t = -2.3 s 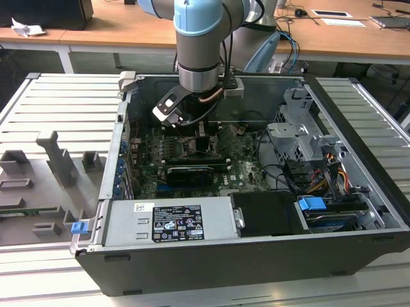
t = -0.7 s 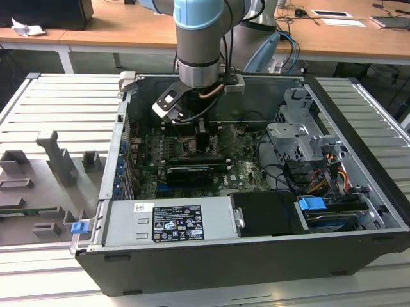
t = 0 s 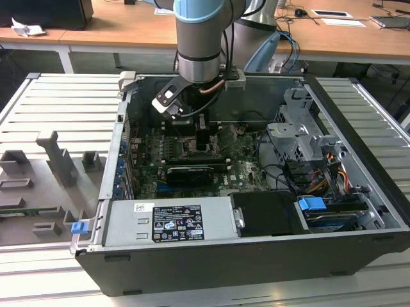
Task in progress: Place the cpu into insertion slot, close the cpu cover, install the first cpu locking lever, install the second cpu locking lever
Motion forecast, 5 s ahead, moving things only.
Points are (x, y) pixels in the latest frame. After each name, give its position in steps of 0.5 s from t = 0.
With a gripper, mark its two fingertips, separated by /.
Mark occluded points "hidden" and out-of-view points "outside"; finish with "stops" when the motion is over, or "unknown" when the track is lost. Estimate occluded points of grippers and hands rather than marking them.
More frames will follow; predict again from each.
gripper: (202, 152)/(200, 137) (201, 150)/(200, 138) (201, 144)/(201, 144) (201, 143)/(201, 143) (201, 143)/(201, 143) (201, 143)/(201, 143) (203, 141)/(203, 141) (204, 138)/(204, 138) stops

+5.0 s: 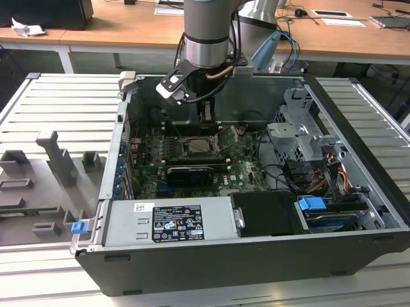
gripper: (204, 136)/(204, 136) (204, 135)/(204, 135) (204, 134)/(204, 134) (206, 134)/(206, 134) (209, 133)/(208, 133) (210, 133)/(210, 133) (213, 133)/(213, 132) (216, 133)/(216, 132) (219, 132)/(219, 132) (223, 132)/(223, 132) (228, 132)/(228, 132)

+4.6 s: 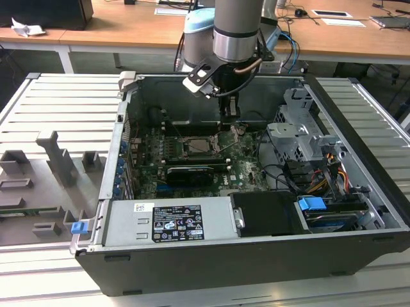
gripper: (224, 132)/(224, 132) (228, 132)/(228, 132) (236, 132)/(236, 132) (239, 132)/(239, 132) (242, 133)/(242, 133) (245, 134)/(245, 134) (244, 136)/(244, 136) (238, 136)/(238, 136) (236, 136)/(236, 136) stops

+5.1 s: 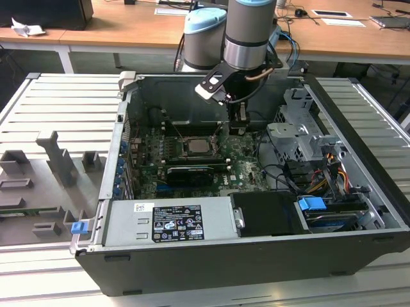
metal CPU socket cover: (220, 136) (219, 135) (219, 135) (218, 135) (217, 134) (216, 134) (215, 134) (213, 135) (204, 140) (200, 143) (200, 144)
gripper: (233, 136)/(233, 136) (231, 136)/(231, 136) (230, 136)/(230, 136) (229, 136)/(229, 136) (227, 136)/(227, 136) (225, 136)/(225, 136) (224, 136)/(224, 136) (223, 136)/(223, 136) (221, 136)/(221, 136) stops

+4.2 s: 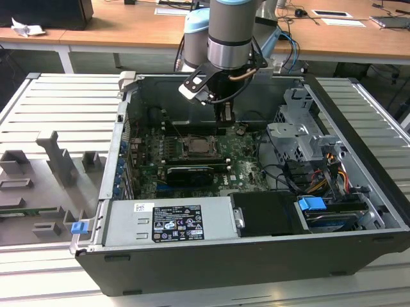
gripper: (220, 136)/(220, 136) (219, 136)/(219, 136) (218, 138)/(218, 138) (216, 139)/(216, 139) (212, 139)/(212, 139) (210, 139)/(210, 139) (209, 139)/(209, 139) (208, 139)/(208, 139) (207, 139)/(207, 139) (205, 139)/(205, 139) (201, 139)/(201, 139)

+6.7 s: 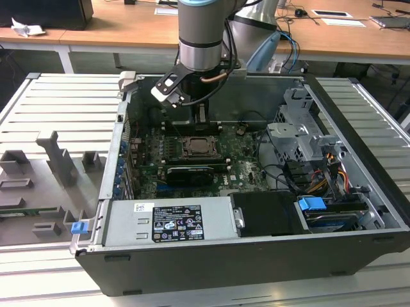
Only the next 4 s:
gripper: (199, 137)/(199, 137) (199, 129)/(199, 129) stops

